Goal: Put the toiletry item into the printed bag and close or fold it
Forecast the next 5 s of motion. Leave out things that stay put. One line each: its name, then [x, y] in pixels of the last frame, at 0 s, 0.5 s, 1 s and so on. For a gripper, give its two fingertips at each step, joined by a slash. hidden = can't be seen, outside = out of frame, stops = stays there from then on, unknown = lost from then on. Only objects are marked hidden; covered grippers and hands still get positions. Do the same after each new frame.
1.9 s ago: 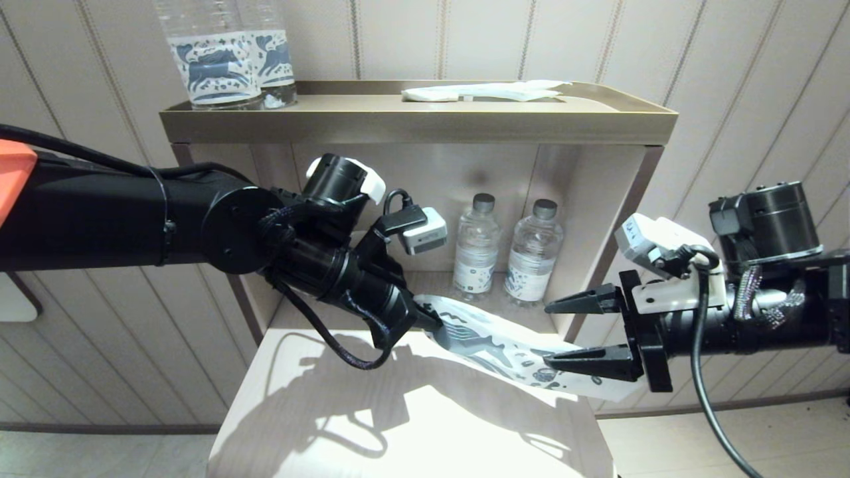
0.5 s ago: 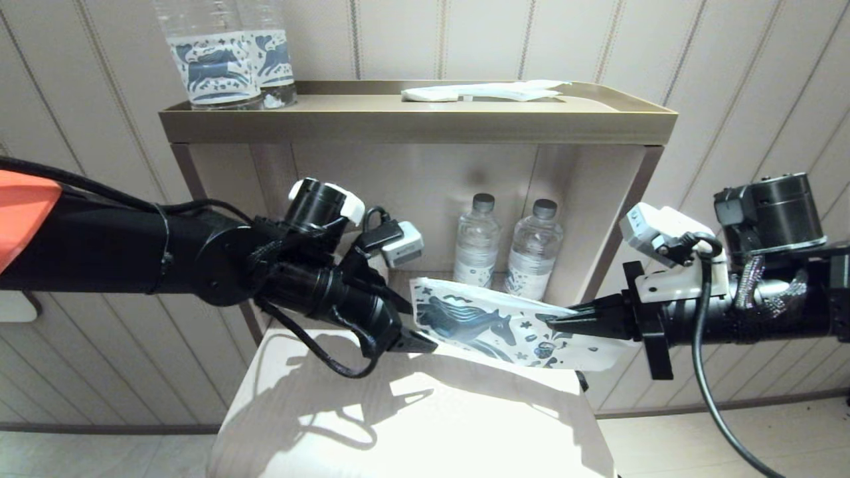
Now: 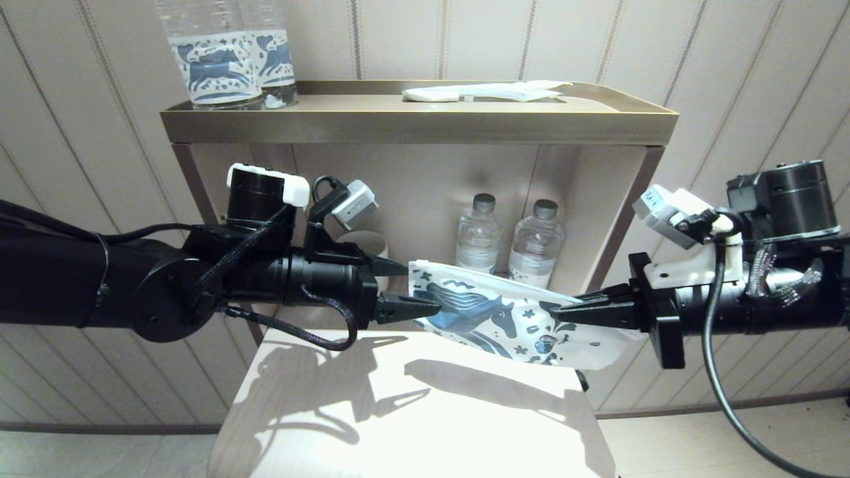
horse-printed zipper bag: [511, 321] [512, 315] [510, 322] [510, 325] [510, 331] [511, 333] [512, 336] [518, 337] [512, 338] [515, 346] [536, 360]
robot's left gripper: [413, 266]/[443, 301] [426, 258]/[453, 302] [439, 258]/[465, 310] [446, 262]/[473, 318] [466, 274]/[495, 336] [475, 294]/[486, 318] [477, 305]/[478, 307] [475, 312]/[476, 313] [473, 316]/[474, 317] [482, 331]/[482, 332] [497, 340]/[498, 341]
robot's right gripper: [554, 311]/[554, 308] [559, 310]/[558, 307] [557, 319]/[556, 316] [555, 321]/[555, 318] [553, 325]/[553, 322] [552, 326]/[552, 323] [553, 326]/[553, 323] [561, 313]/[560, 310] [567, 322]/[564, 305] [568, 348]/[556, 295] [527, 366]/[515, 293]

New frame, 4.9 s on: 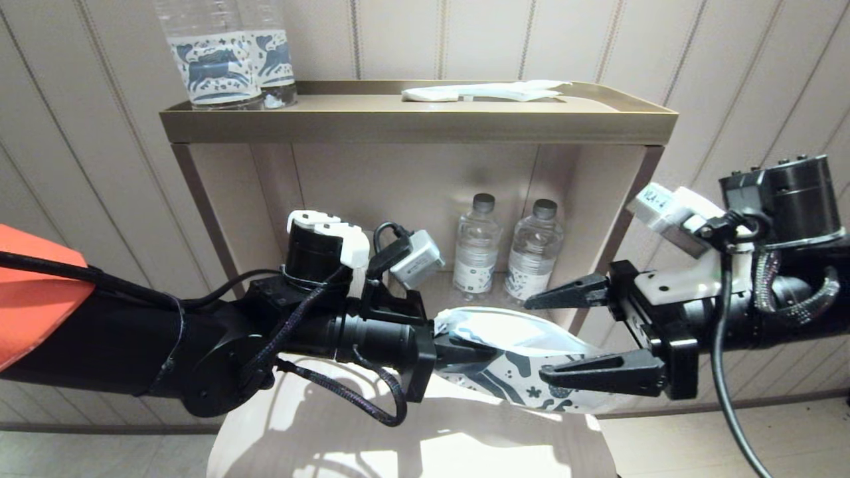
robot's right gripper: [543, 375]/[528, 302] [476, 341]/[475, 269] [451, 353]/[455, 282] [447, 346]/[454, 276] [441, 351]/[450, 280] [442, 328]/[448, 288] [439, 312]/[439, 310] [438, 314]/[438, 311] [438, 311]/[438, 309] [449, 316]/[450, 313] [455, 316]/[455, 311]

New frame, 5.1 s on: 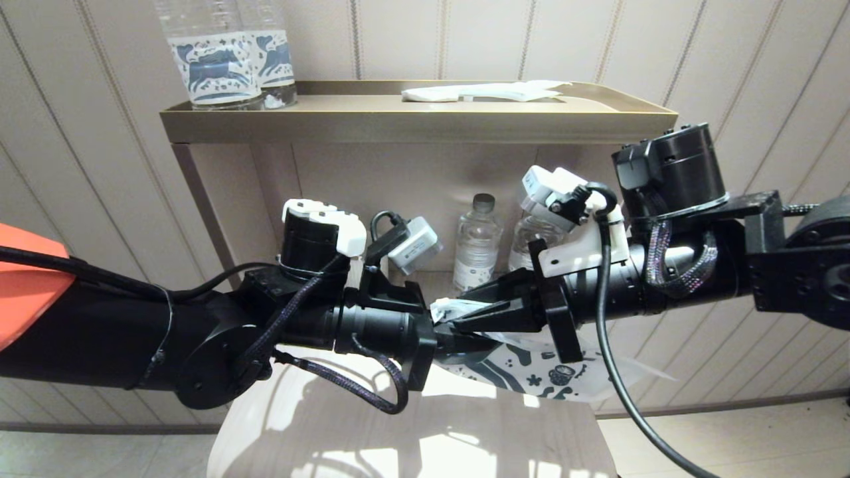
robot's right gripper: [453, 322]/[455, 305] [440, 335]/[449, 283] [432, 335]/[443, 272] [431, 340]/[442, 272] [430, 339]/[442, 274] [434, 303]/[435, 301] [435, 307]/[436, 303] [448, 312]/[449, 308] [462, 318]/[462, 314] [452, 303]/[452, 299] [444, 300]/[444, 296]

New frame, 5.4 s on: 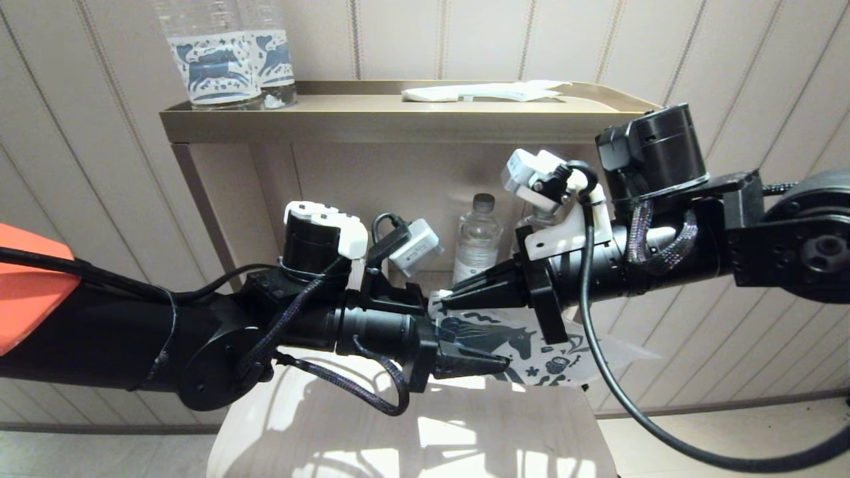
horse-printed zipper bag: [535, 341] [524, 358] [518, 357] [523, 374] [521, 352] [521, 355] [524, 359] [527, 364] [525, 361] [518, 355] [518, 356]
robot's left gripper: [488, 317]/[513, 356] [474, 301]/[506, 356] [472, 300]/[506, 364] [477, 296]/[509, 349] [490, 319]/[491, 321] stops
robot's right gripper: [442, 300]/[443, 296] [442, 305]/[442, 301] [441, 304]/[441, 301] [437, 307]/[438, 303] [437, 307]/[438, 303] [441, 309]/[442, 305] [458, 318]/[458, 314] [479, 323]/[479, 319] [496, 331]/[497, 327] [536, 355]/[537, 351] [574, 368]/[574, 364]

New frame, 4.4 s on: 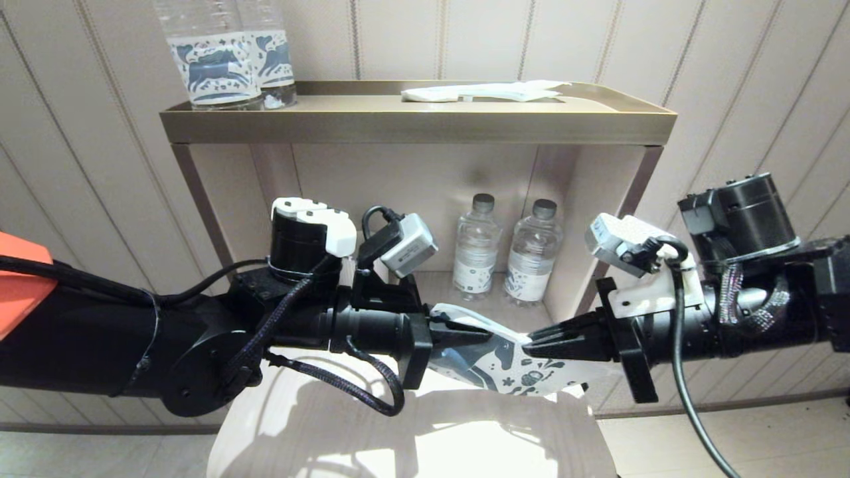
horse-printed zipper bag: [518, 355] [518, 356] [518, 357] [519, 358] [517, 355] [496, 343] [474, 331] [461, 338] [448, 356] [448, 360] [448, 365]
robot's left gripper: [489, 319]/[490, 321] [490, 320]/[491, 321] [489, 319]/[490, 321] [489, 317]/[490, 319] [489, 317]/[490, 319] [490, 319]/[490, 321] [446, 302]/[447, 303] [425, 299]/[426, 300] [407, 290]/[430, 309] [374, 294]/[398, 314] [332, 311]/[334, 312]
robot's right gripper: [528, 349]/[528, 345] [567, 366]/[567, 362] [599, 380]/[599, 376] [624, 394]/[624, 390] [621, 391]/[622, 371] [620, 388]/[625, 340] [646, 385]/[652, 326] [651, 395]/[649, 327] [651, 401]/[648, 330] [651, 386]/[647, 342] [668, 344]/[668, 342]

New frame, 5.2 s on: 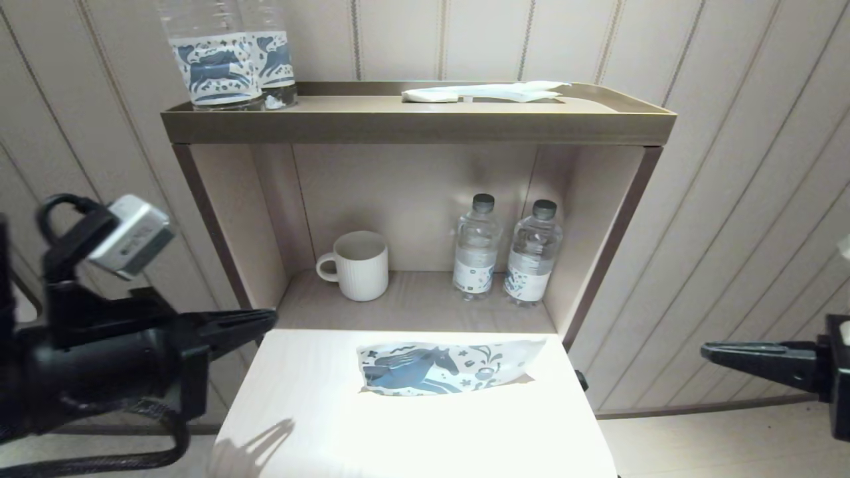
robot's left gripper: [275, 311]/[276, 312] outside outside outside outside outside stops
robot's right gripper: [701, 348]/[702, 347] outside outside outside outside outside outside stops

